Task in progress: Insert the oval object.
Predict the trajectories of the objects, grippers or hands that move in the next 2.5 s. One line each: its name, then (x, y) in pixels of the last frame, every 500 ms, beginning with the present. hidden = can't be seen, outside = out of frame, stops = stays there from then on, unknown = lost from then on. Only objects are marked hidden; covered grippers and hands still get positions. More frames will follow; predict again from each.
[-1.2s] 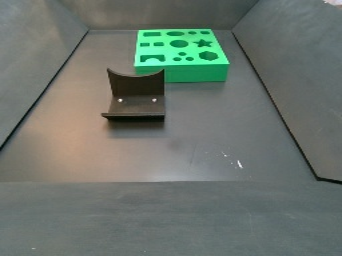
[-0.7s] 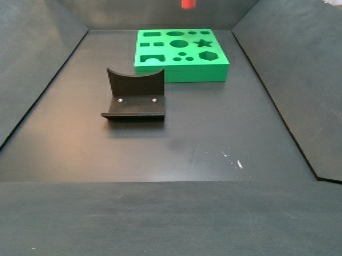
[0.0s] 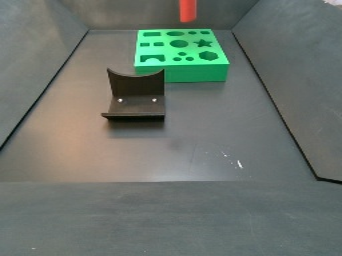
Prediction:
red oval peg: (188, 10) (186, 13) (181, 17) (176, 18) (180, 19) (184, 19)

